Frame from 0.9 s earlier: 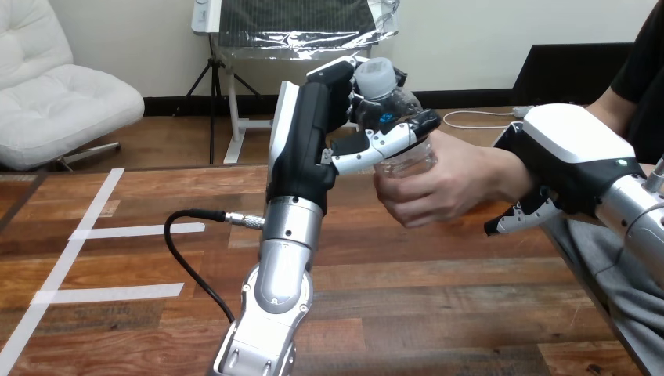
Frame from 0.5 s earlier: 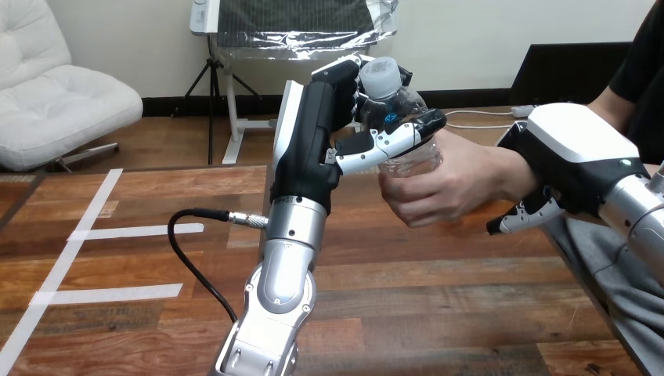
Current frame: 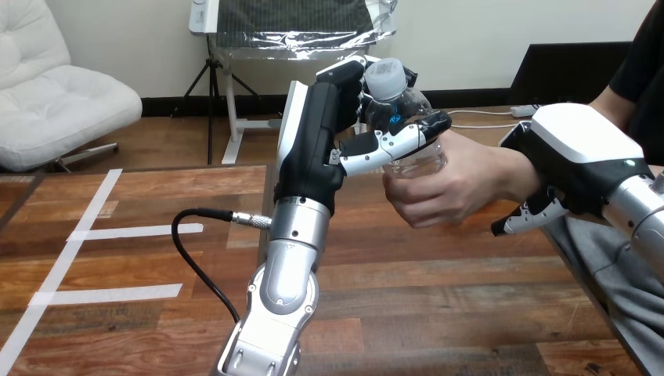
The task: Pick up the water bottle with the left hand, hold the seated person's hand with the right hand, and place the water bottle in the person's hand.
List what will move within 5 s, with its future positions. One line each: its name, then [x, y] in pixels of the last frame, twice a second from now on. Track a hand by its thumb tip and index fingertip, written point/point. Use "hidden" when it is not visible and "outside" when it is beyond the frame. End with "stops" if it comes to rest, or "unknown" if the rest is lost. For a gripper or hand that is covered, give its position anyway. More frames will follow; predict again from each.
clear plastic water bottle: [407, 135] [412, 138] [420, 142] [428, 146] [437, 151] [430, 160] [424, 170] [418, 176] [406, 182] [369, 187] [323, 192]
left robot hand: [448, 119]/[414, 78] [455, 125]/[422, 79] [473, 128]/[427, 65] [490, 132]/[431, 52] [507, 136]/[436, 38] [476, 152]/[405, 46] [435, 167]/[368, 57] [359, 174]/[309, 82] [298, 180]/[263, 101] [298, 184]/[264, 98] [289, 185]/[264, 105]
right robot hand: [494, 228]/[501, 144] [499, 230]/[499, 142] [496, 227]/[490, 131] [494, 224]/[482, 119] [491, 221]/[473, 107] [477, 200]/[478, 89] [466, 180]/[479, 74] [461, 165]/[464, 73] [456, 156]/[449, 77] [449, 175]/[439, 96] [447, 179]/[430, 107]
human hand on the left: [430, 133]/[385, 175] [435, 137]/[390, 177] [439, 146]/[395, 181] [442, 155]/[400, 186] [446, 164]/[405, 191] [442, 164]/[403, 198] [436, 166]/[400, 204] [430, 175]/[391, 204] [417, 182]/[376, 204] [381, 181]/[336, 203] [328, 195]/[292, 214]

